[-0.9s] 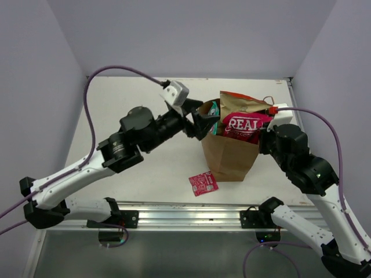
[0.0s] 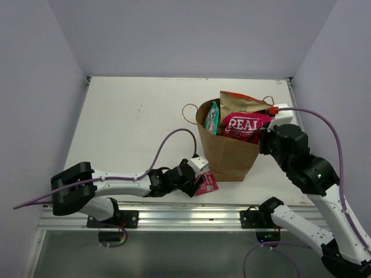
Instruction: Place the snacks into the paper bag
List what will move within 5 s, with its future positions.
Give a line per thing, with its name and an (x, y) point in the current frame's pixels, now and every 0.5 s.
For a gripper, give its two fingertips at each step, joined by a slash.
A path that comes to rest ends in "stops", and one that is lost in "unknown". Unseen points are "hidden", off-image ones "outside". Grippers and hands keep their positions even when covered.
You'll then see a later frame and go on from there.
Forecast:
small red snack packet: (203, 184) (204, 183) (203, 182) (213, 156) (230, 125) (236, 117) (234, 125) (233, 132) hidden hidden hidden
robot's left gripper: (189, 176)/(199, 186) (192, 179)/(202, 190) (201, 182)/(201, 182) (207, 150)/(207, 150) (224, 130)/(224, 130) (229, 115)/(229, 115) (225, 130)/(225, 130) (214, 123)/(224, 138) (191, 88)/(215, 101) (167, 89)/(192, 92) (187, 108)/(208, 113)

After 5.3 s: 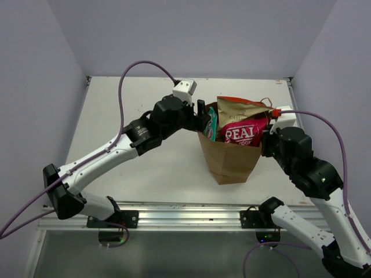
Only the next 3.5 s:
brown paper bag: (232, 144) (231, 144) (222, 140) (201, 137) (187, 136) stops
robot's left gripper: (193, 112)/(210, 116) (200, 118)/(200, 118) (190, 115)/(190, 115) (169, 109)/(169, 109) (153, 107)/(153, 107) (150, 104)/(163, 104) (126, 71)/(147, 70) unknown
robot's right gripper: (261, 136)/(261, 136) (260, 136)/(260, 136) (248, 127)/(248, 127) (222, 127)/(222, 127) (214, 126)/(214, 126) (212, 125)/(221, 121) (229, 104)/(244, 101) unknown

